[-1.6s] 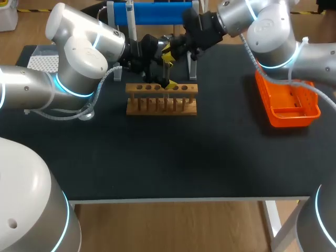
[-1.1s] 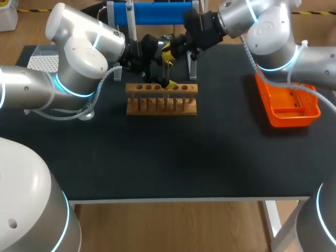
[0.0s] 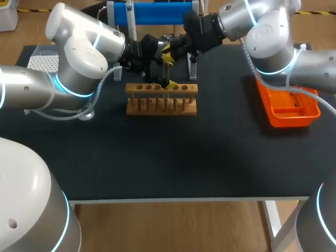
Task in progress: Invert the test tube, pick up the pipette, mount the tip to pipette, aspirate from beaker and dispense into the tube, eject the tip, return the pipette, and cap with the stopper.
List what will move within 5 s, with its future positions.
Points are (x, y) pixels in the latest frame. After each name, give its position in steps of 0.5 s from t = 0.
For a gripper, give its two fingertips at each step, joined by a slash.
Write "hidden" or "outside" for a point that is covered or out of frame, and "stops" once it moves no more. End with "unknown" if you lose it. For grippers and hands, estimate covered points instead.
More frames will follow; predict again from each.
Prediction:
robot's right gripper: (161, 59)/(161, 56) (161, 62)/(161, 58) (162, 64)/(162, 50) (167, 62)/(166, 45) (167, 55)/(167, 53) (163, 52)/(163, 52) (162, 52)/(162, 52) (159, 53)/(159, 53) (159, 53)/(159, 53) (166, 45)/(166, 45) (181, 56)/(182, 44)

